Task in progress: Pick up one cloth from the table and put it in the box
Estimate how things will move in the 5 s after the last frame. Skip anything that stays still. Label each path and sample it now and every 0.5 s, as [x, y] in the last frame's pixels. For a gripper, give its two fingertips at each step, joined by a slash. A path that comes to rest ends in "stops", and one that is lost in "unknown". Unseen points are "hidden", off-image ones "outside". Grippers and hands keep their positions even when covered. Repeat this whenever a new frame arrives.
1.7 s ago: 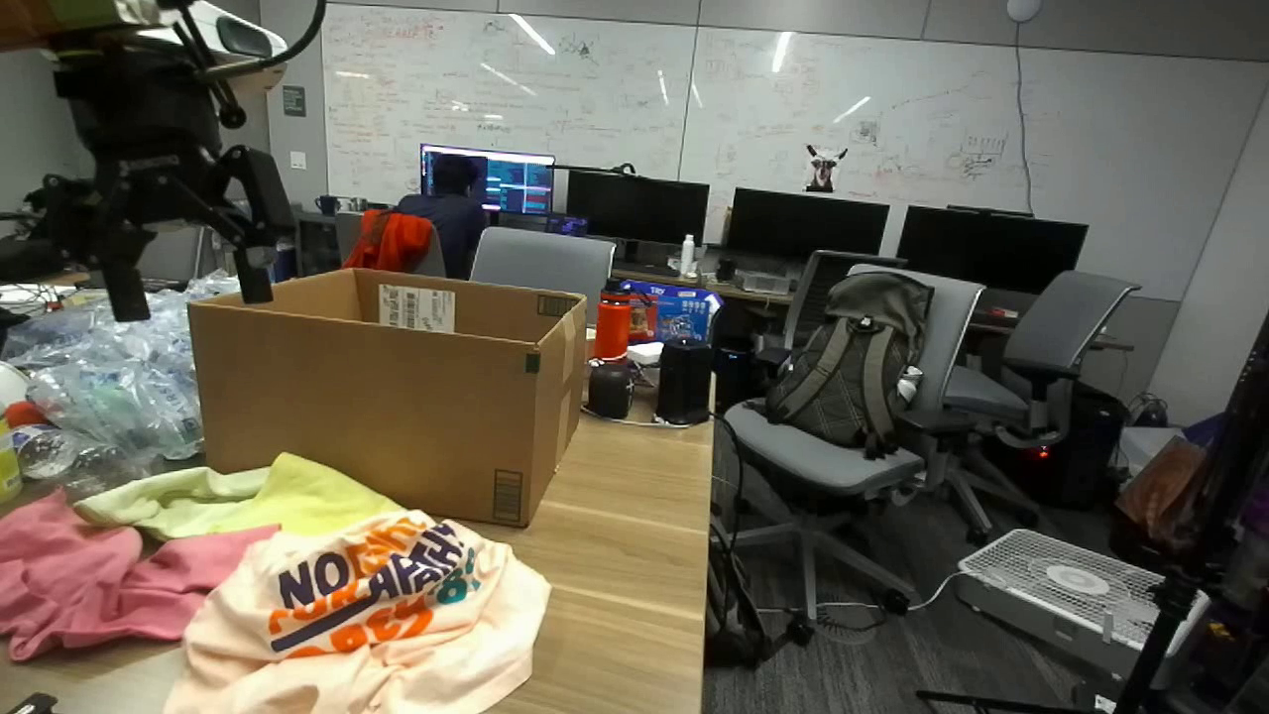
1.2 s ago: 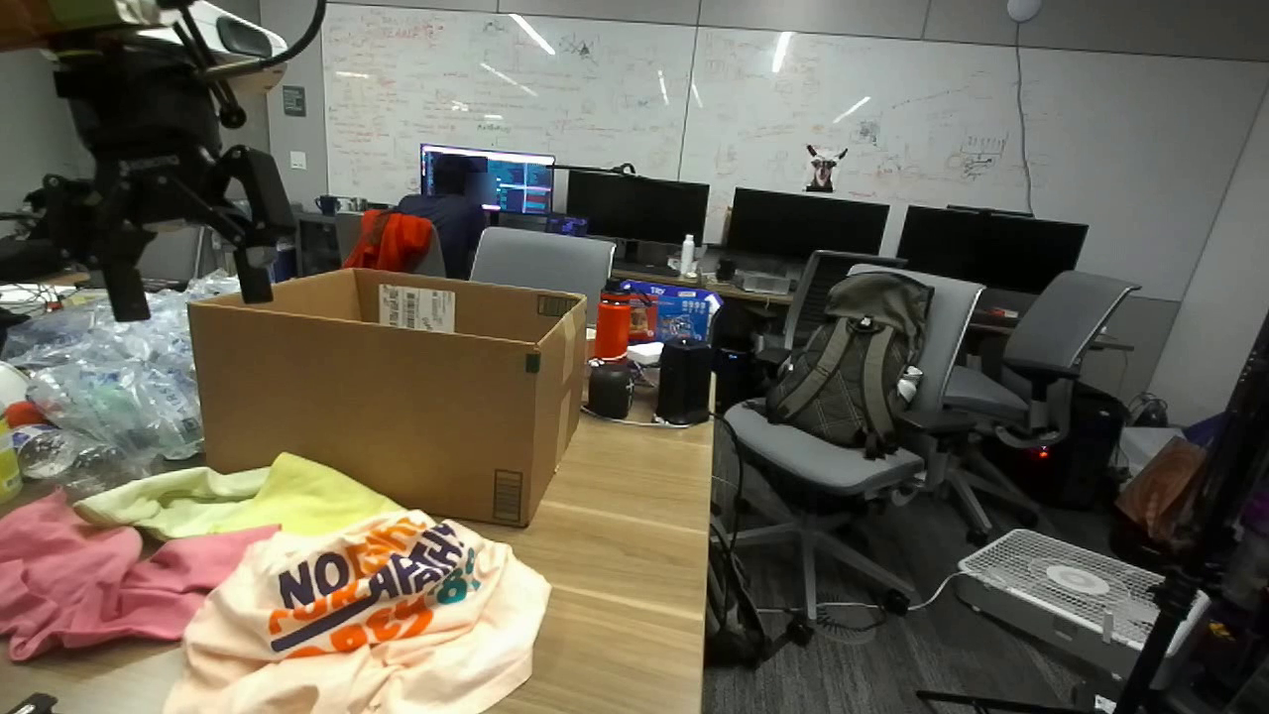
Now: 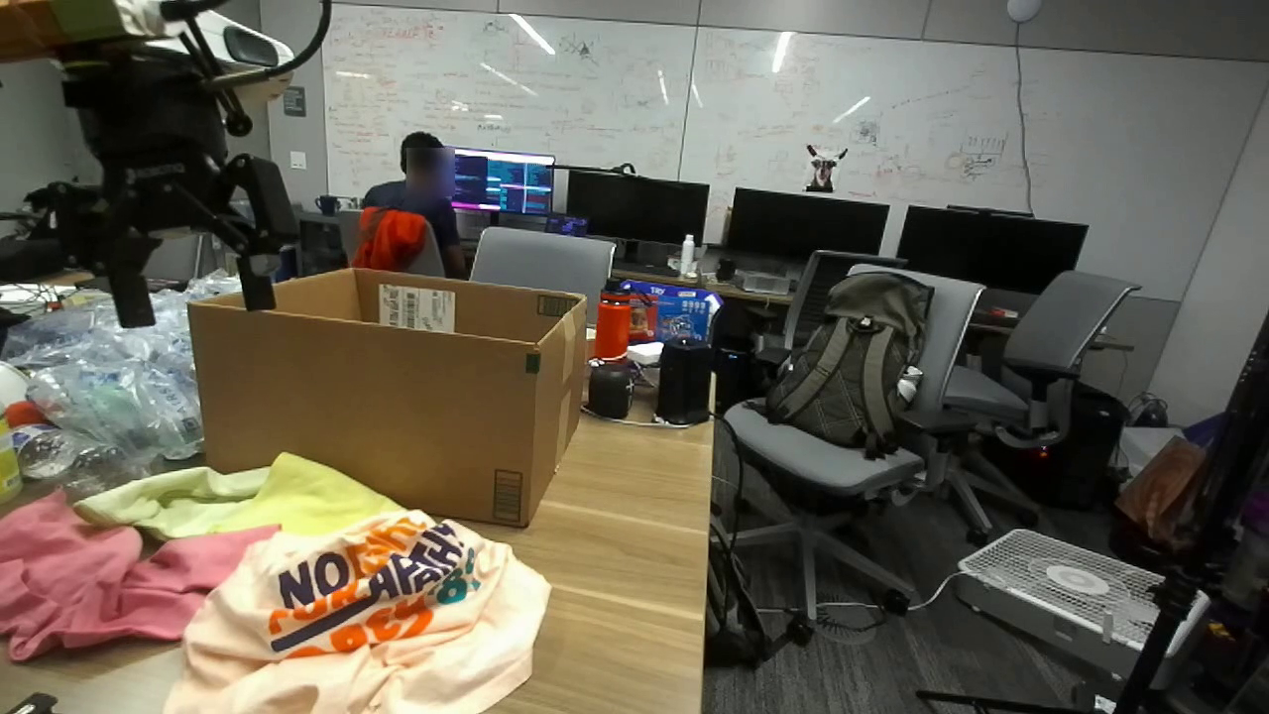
gripper: [260, 309]/[147, 326] [304, 308]/[204, 325] [333, 345]/[241, 358] [349, 398]/[261, 405] [369, 448]/[288, 447] [404, 463]/[333, 452] [412, 482]/[343, 468] [392, 534]/[323, 515] [371, 546]/[305, 520] [374, 555]/[309, 529] [384, 583]/[321, 555]

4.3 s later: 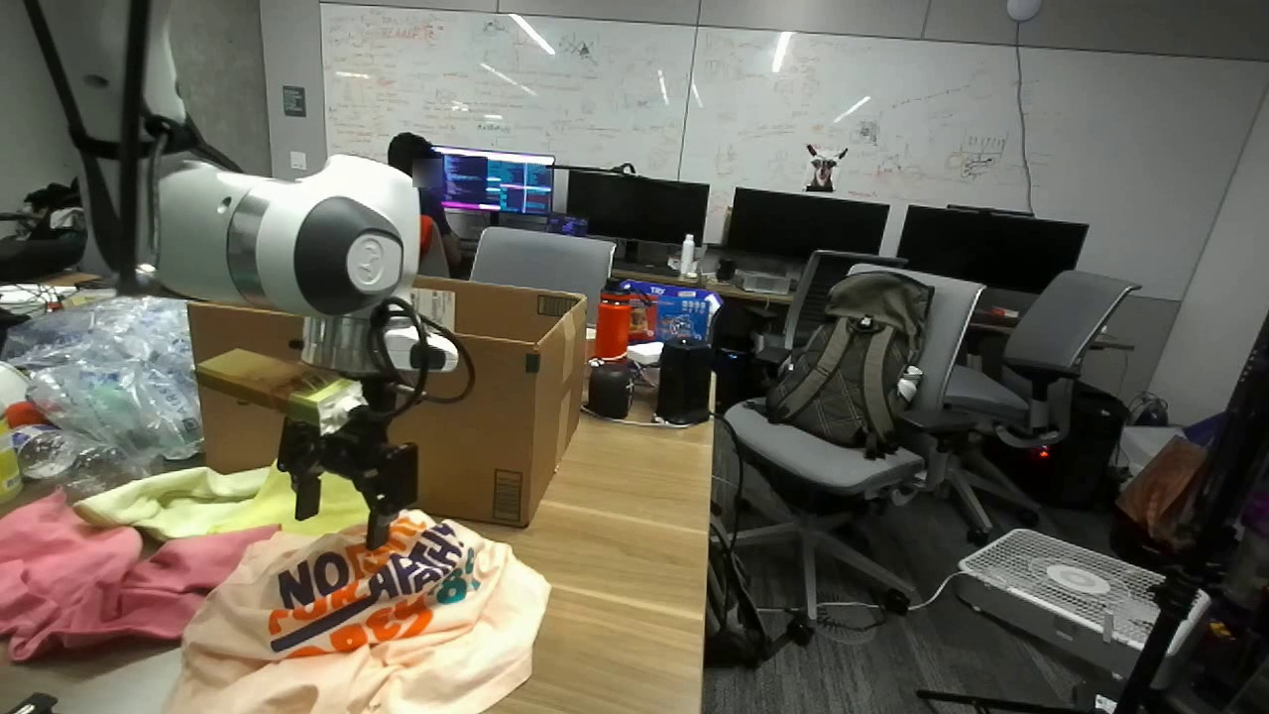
peach printed T-shirt: [363, 619] [363, 619] [363, 619] [363, 619] [365, 619] [376, 600] [384, 566] [351, 479] [333, 389] [332, 312] [325, 233]
gripper: [373, 545]/[307, 520] [383, 576]/[319, 549] [385, 587]/[323, 561] [376, 582]/[343, 567] [378, 559]/[374, 558] [391, 489]/[386, 488] [384, 430]/[380, 430] [365, 343]/[360, 343] [357, 247]/[352, 248] [359, 179]/[355, 180] [346, 90]/[342, 92]

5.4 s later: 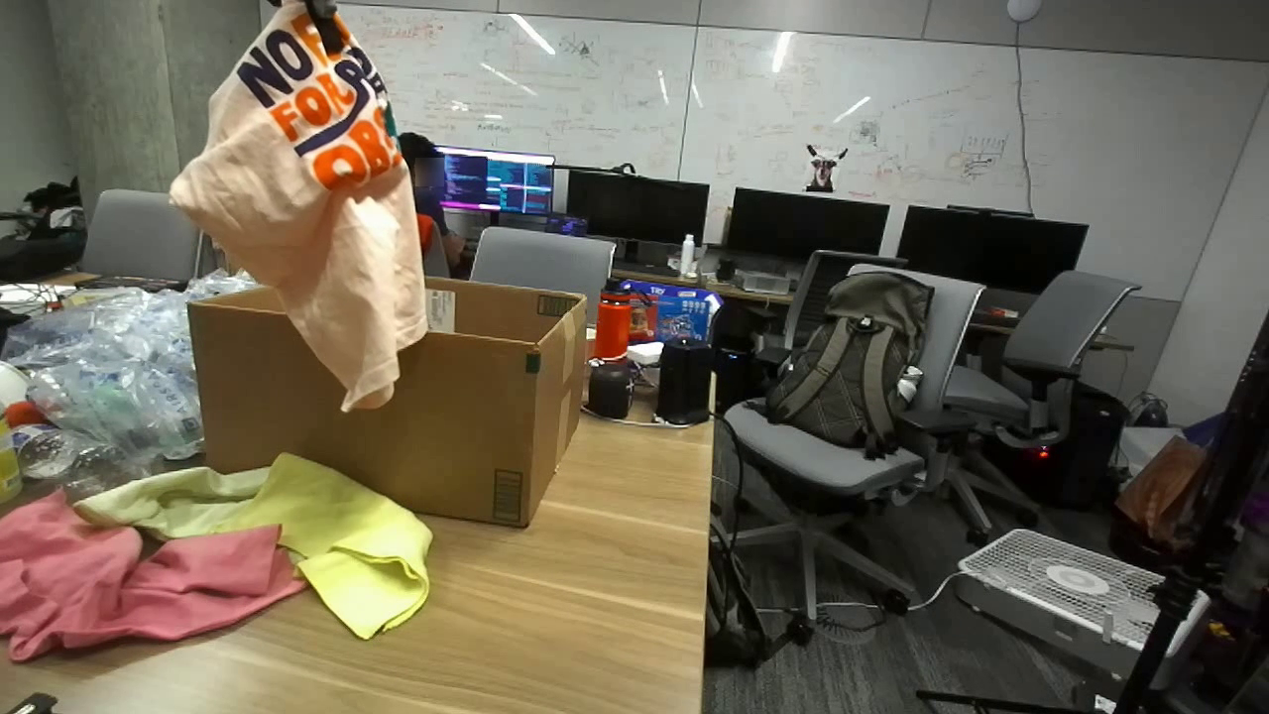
peach printed T-shirt: [311, 188] [303, 179] [295, 169] [293, 162] [304, 158] [317, 159] [334, 165] [347, 164] [352, 159] [355, 163] [367, 175]
gripper: [335, 48]/[331, 50] [328, 22]/[323, 24] [317, 13]/[313, 15] [316, 44]/[312, 46] [321, 46]/[317, 47] [334, 29]/[330, 30] [351, 36]/[348, 37] [359, 39]/[356, 40] [363, 33]/[360, 34] [365, 43]/[362, 44] [376, 53]/[374, 54]

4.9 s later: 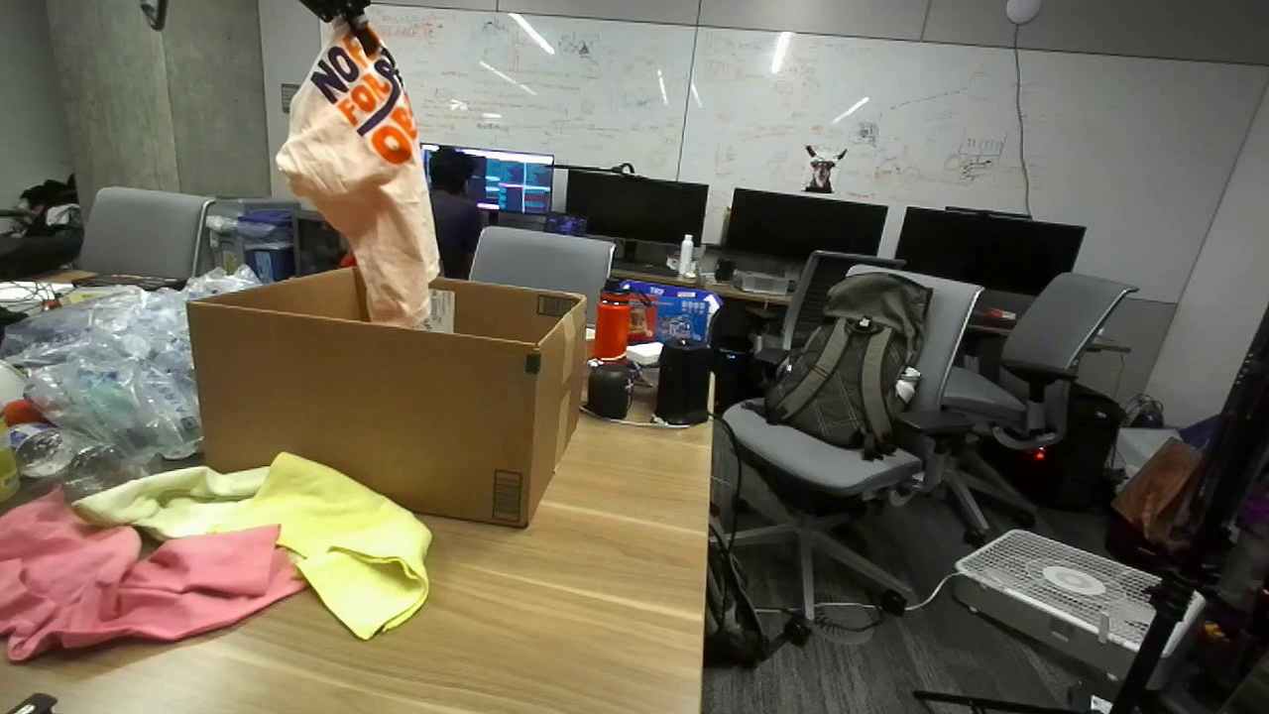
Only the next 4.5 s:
gripper: [373, 51]/[371, 52] [380, 61]/[377, 62] [381, 63]/[378, 65] [391, 54]/[366, 64] [395, 42]/[355, 59] [381, 32]/[339, 51] [355, 15]/[311, 39] [360, 5]/[311, 32] [392, 10]/[335, 41] [411, 40]/[346, 70]

